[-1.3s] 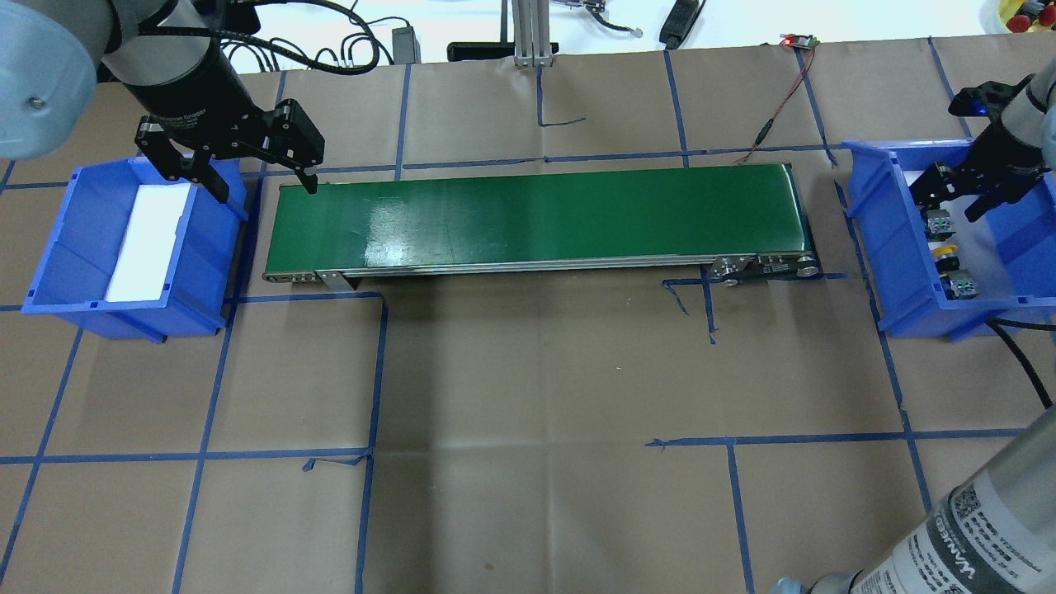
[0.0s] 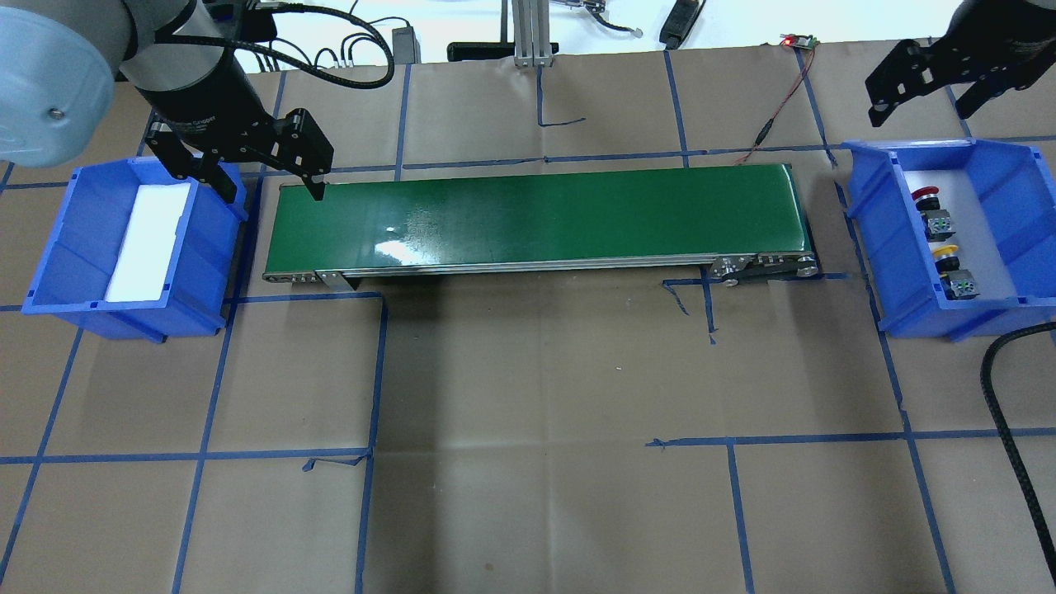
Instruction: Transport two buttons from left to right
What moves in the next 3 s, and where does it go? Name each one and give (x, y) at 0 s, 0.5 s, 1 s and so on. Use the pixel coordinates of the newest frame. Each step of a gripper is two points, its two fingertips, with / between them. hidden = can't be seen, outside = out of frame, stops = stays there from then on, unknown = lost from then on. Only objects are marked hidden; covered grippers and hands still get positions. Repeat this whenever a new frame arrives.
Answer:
robot's right gripper: (871, 119)/(953, 113) (728, 154)/(817, 156) (693, 179)/(782, 179) (694, 189)/(782, 189) stops

